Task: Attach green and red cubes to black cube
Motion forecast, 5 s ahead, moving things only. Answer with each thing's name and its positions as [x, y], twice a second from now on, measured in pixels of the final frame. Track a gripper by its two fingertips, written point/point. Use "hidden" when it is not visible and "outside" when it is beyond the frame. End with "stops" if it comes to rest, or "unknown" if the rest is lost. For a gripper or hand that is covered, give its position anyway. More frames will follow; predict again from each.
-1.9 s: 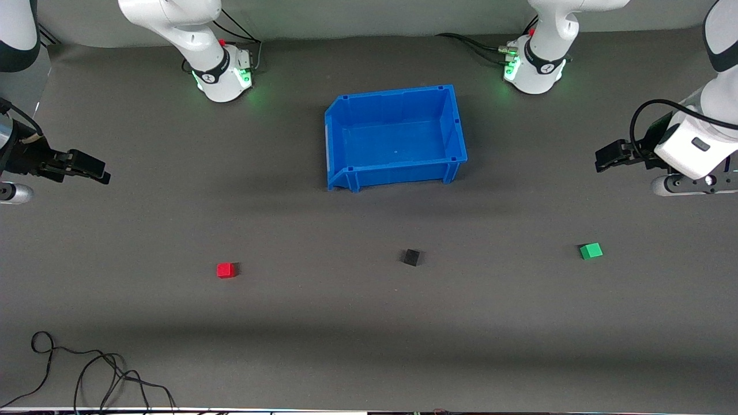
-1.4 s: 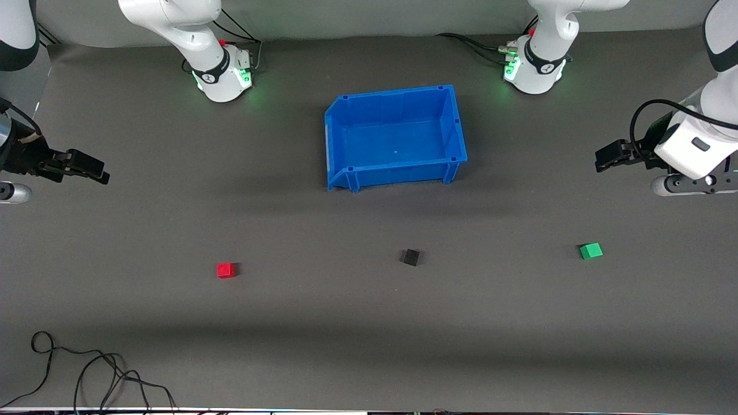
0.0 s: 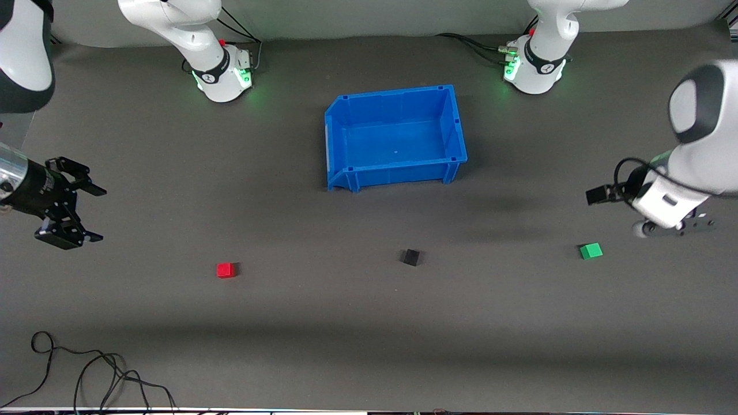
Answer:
red cube: [226, 270] [226, 270] [226, 270] [226, 270] [226, 270] [226, 271] [226, 273] [227, 274] [260, 271] [321, 274] [362, 268]
green cube: [590, 250] [590, 250] [590, 250] [590, 250] [590, 250] [590, 250] [585, 249] [545, 251] [492, 249] [444, 252] [427, 257]
robot's left gripper: [589, 202]/[629, 197] [596, 232]/[633, 227] [598, 247]/[633, 243] [584, 256]/[616, 253] [574, 257]/[604, 254] [581, 258]/[597, 257] [581, 258]/[594, 255] [544, 260]/[553, 251] [489, 259]/[494, 247] [441, 262]/[445, 249] [427, 266]/[429, 254]
robot's right gripper: [104, 196]/[100, 238] [151, 223]/[152, 262] [194, 248]/[195, 282] [212, 259]/[211, 290] [219, 259]/[217, 289] [223, 263]/[222, 284] [223, 268]/[223, 281] [222, 269]/[222, 283] [258, 267]/[258, 280] [320, 268]/[319, 282] [362, 264]/[359, 277]

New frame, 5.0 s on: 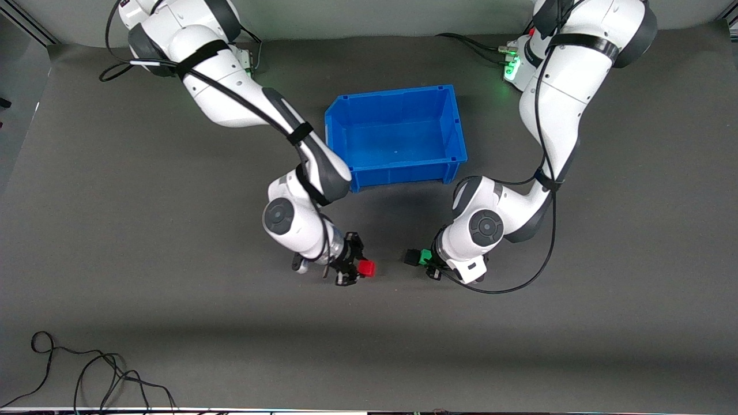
red cube: [366, 267] [379, 259] [388, 258] [395, 261] stops
robot's left gripper: [426, 267]/[429, 254] [424, 270]/[427, 258] [425, 273]/[427, 261] [424, 273]/[427, 261] [425, 274]/[428, 262] [425, 274]/[428, 262] [425, 278]/[429, 258] [452, 280]/[462, 250] [533, 236]/[561, 209] [622, 181]/[664, 171] [606, 171]/[648, 166]
robot's right gripper: [365, 263]/[362, 276] [382, 253]/[379, 265] [387, 252]/[383, 264] [395, 255]/[391, 268] [397, 255]/[395, 268] [397, 256]/[394, 268] [396, 255]/[388, 284] [358, 256]/[354, 289] [285, 234]/[294, 269] [204, 190]/[226, 222] [98, 185]/[131, 202]

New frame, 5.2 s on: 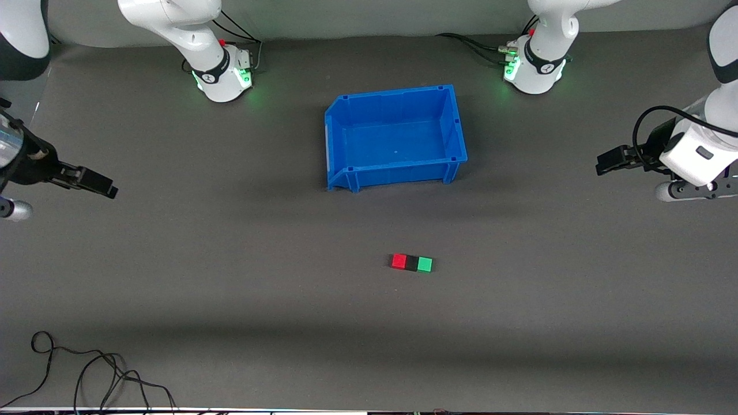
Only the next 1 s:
robot's right gripper: [74, 185]/[114, 194] [44, 183]/[90, 180] [48, 179]/[94, 176]

